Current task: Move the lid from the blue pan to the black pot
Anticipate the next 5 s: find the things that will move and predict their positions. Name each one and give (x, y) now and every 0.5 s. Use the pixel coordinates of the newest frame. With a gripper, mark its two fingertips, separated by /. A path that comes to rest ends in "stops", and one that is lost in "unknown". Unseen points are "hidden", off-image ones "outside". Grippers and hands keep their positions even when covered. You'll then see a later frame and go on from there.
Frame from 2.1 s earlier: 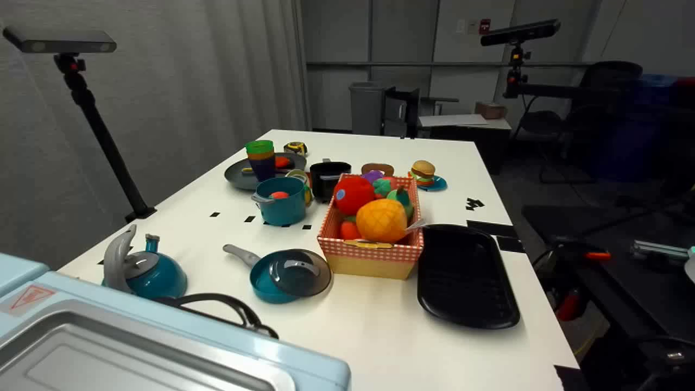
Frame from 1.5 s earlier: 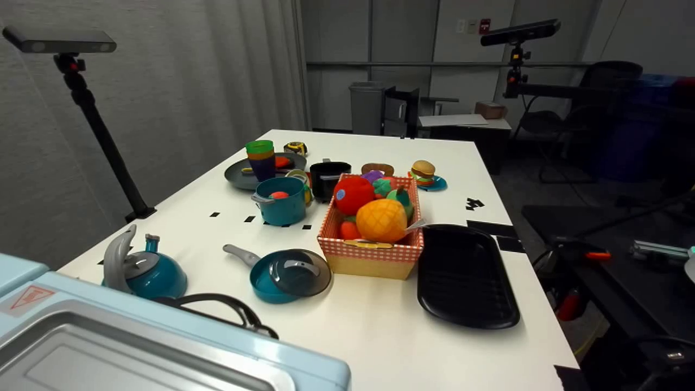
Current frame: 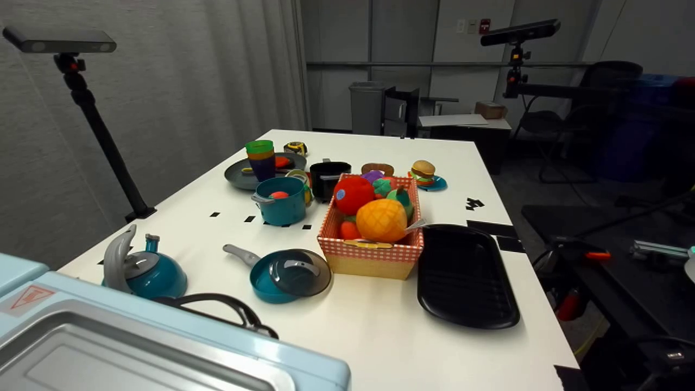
gripper: outside (603, 33)/outside (530, 37)/(604, 55) (529, 39)/(603, 58) (465, 61)/(511, 91) (381, 81)/(401, 108) (353, 106)/(366, 136) (352, 108)/(364, 137) (354, 154)/(366, 188) (336, 182)/(340, 218) (318, 200)/(317, 236)

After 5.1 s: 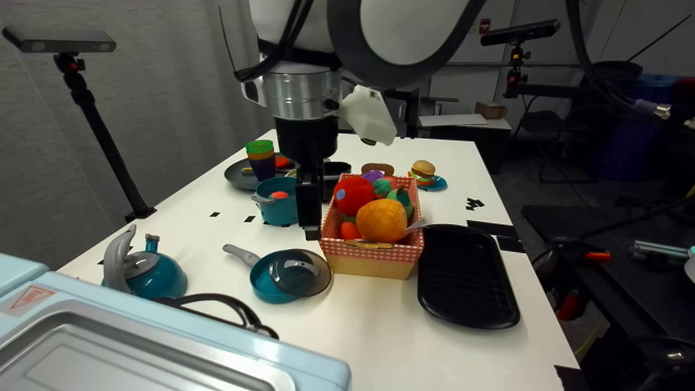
glass lid with gray handle: (300, 273) (300, 273) (300, 273) (300, 273) (300, 273) (300, 273) (297, 271) (292, 269) (287, 269) (283, 271) (275, 244)
gripper: (316, 200)/(314, 236) (304, 198)/(301, 232) (299, 198)/(295, 232) (299, 202)/(295, 237) (308, 228)/(309, 265) (306, 241)/(310, 277) (300, 255)/(305, 291) (290, 255)/(293, 283) (283, 262)/(284, 269) (281, 263)/(281, 269) (271, 251)/(271, 257)

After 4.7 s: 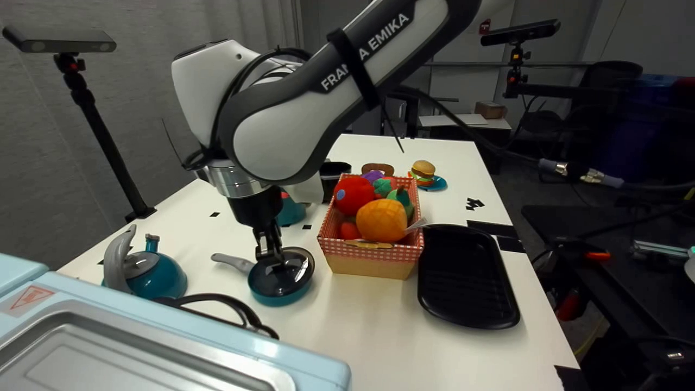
glass lid with gray handle: (281, 272) (273, 231) (269, 192) (302, 168) (327, 156) (332, 164) stops
gripper: (280, 263)/(280, 269) (263, 232)/(262, 238) (266, 181)/(265, 185) (301, 153)/(300, 156) (329, 148)/(326, 150) (336, 161)/(333, 163) (327, 161)/(323, 163) (326, 155)/(322, 156) (330, 160)/(326, 161) (333, 157)/(318, 162) (329, 150)/(302, 161)

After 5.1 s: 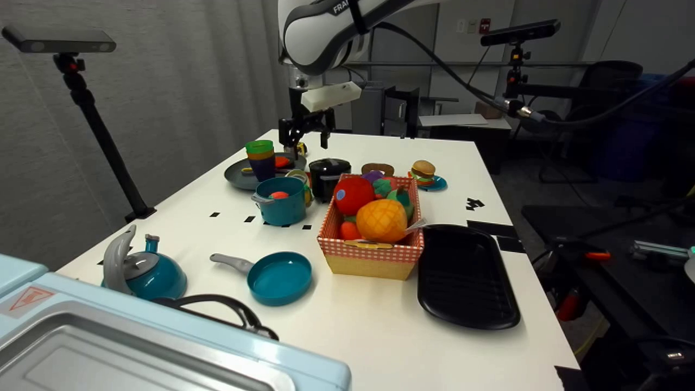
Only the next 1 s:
gripper: (325, 148)/(298, 159) (314, 124)/(286, 136) (324, 111)/(298, 125)

